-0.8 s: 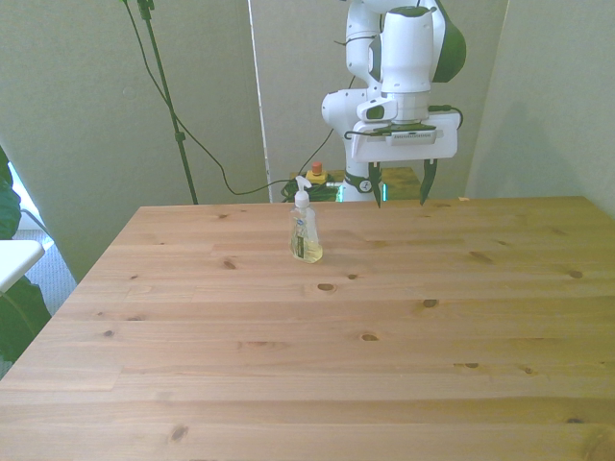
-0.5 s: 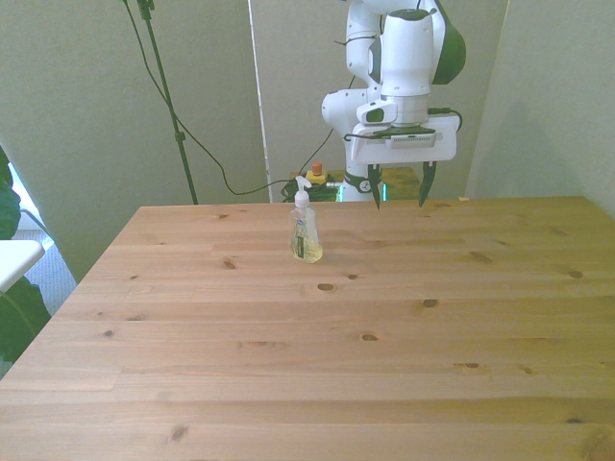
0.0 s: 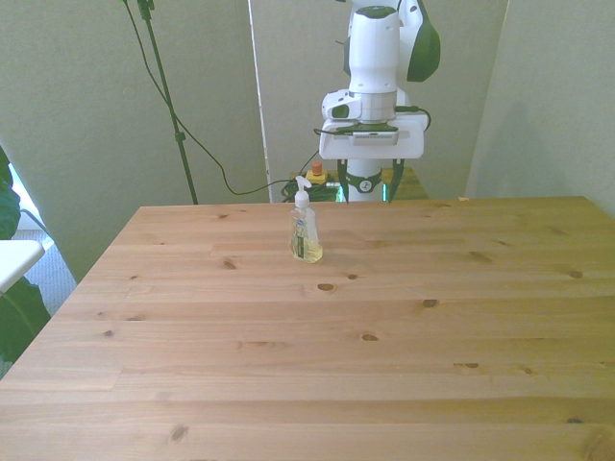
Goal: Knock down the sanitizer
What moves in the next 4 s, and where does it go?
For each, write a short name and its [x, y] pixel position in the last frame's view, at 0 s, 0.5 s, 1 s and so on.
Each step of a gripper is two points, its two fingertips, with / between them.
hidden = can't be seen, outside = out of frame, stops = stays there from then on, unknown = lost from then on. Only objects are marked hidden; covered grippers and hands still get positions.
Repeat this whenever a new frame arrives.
clear sanitizer pump bottle: [306, 229] [306, 229] [306, 229] [305, 230] [304, 239] [314, 260] [325, 281] stops
gripper: [347, 203]/[389, 203] [323, 197]/[348, 197] [312, 202]/[325, 202] [302, 211]/[306, 211] [293, 231]/[296, 231] [294, 247]/[296, 247] [294, 262]/[297, 262] [299, 254]/[315, 255] [305, 240]/[337, 242]

